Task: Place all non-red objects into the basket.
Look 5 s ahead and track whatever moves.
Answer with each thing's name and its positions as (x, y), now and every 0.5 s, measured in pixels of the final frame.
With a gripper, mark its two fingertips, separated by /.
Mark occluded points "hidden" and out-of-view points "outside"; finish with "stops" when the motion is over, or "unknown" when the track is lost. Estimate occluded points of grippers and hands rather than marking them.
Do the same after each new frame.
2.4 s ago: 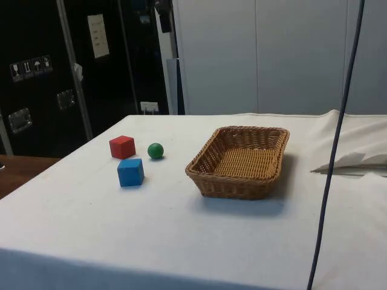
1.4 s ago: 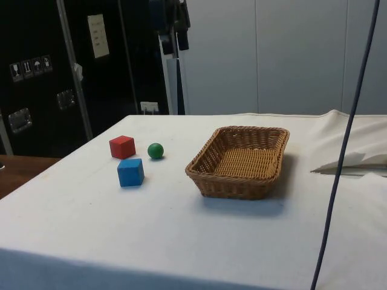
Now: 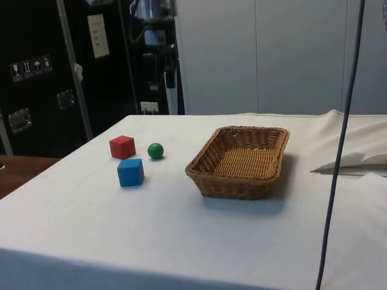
green ball: (155, 151) (155, 151) (155, 151) (155, 151) (155, 151) (155, 151) (155, 151) (156, 145) (156, 137) (156, 130) (163, 113)
black robot gripper: (154, 89)/(171, 88) (157, 98)/(173, 94) (160, 106)/(175, 100) (154, 122)/(168, 113) (150, 136)/(164, 126) (148, 146)/(163, 136) (149, 153)/(163, 143) (150, 150)/(162, 141) (151, 144)/(161, 137) (153, 138)/(160, 133) (160, 120)/(167, 116)

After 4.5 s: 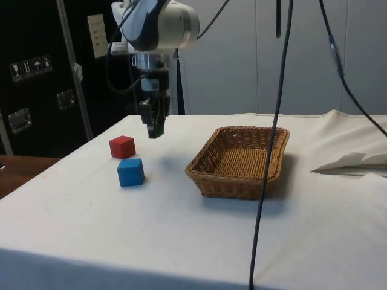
green ball: (156, 130) (163, 113) (169, 96) (180, 83) (195, 77) (211, 71) (226, 71) (240, 75) (249, 86) (255, 101) (255, 114)
black robot gripper: (153, 138)/(160, 133) (160, 120)/(167, 116) (167, 103)/(174, 99) (178, 90)/(184, 87) (194, 85)/(199, 81) (210, 79)/(214, 75) (225, 79)/(228, 75) (240, 83)/(242, 79) (249, 94)/(251, 89) (254, 109)/(258, 105) (255, 121)/(258, 116)

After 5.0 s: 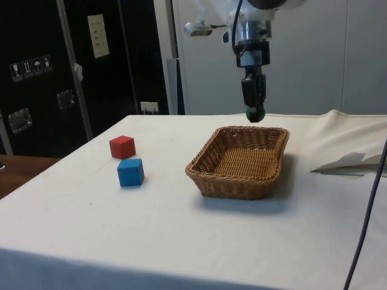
green ball: (255, 114) (249, 121) (247, 134) (257, 152) (267, 152) stops
black robot gripper: (255, 121)/(258, 116) (248, 129)/(252, 123) (244, 141)/(250, 136) (242, 140)/(252, 130) (224, 137)/(235, 126) (201, 136)/(214, 125) (180, 139)/(194, 127) (167, 141)/(181, 128) (166, 139)/(177, 127) (162, 140)/(170, 126) (152, 144)/(158, 129)

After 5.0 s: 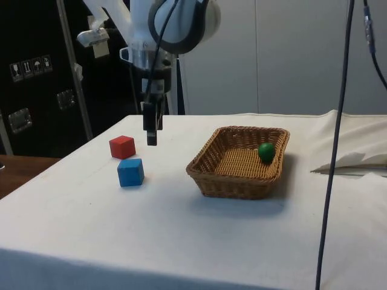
blue cube: (131, 172) (131, 172) (131, 172) (131, 172) (131, 172) (131, 173) (130, 171) (131, 155) (136, 137) (143, 121) (148, 114)
black robot gripper: (152, 144)/(158, 129) (136, 152)/(142, 136) (123, 162)/(129, 146) (119, 171)/(125, 155) (120, 178)/(126, 162) (122, 183)/(126, 168) (121, 180)/(125, 167) (121, 164)/(126, 152) (127, 144)/(131, 134) (134, 128)/(138, 118) (139, 121)/(143, 111)

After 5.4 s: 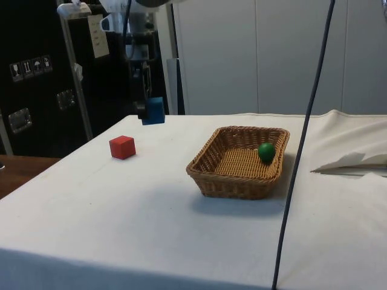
blue cube: (152, 111) (160, 102) (167, 91) (179, 89) (193, 92) (206, 97) (217, 105) (229, 117) (236, 136) (239, 148) (238, 157)
black robot gripper: (143, 118)/(148, 109) (150, 109)/(155, 100) (157, 98)/(162, 89) (168, 95)/(173, 87) (183, 98)/(188, 90) (195, 103)/(200, 95) (206, 112)/(210, 102) (218, 124)/(223, 114) (225, 144)/(230, 132) (228, 156)/(233, 143) (227, 155)/(233, 141)

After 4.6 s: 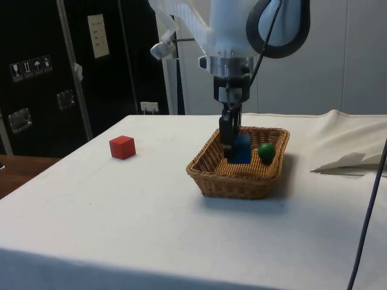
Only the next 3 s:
blue cube: (239, 149) (238, 158) (238, 164) stops
black robot gripper: (229, 157)/(233, 144) (226, 155)/(233, 141) (222, 145)/(232, 131) (204, 134)/(216, 120) (193, 121)/(207, 109) (191, 99)/(208, 89) (190, 79)/(207, 71)

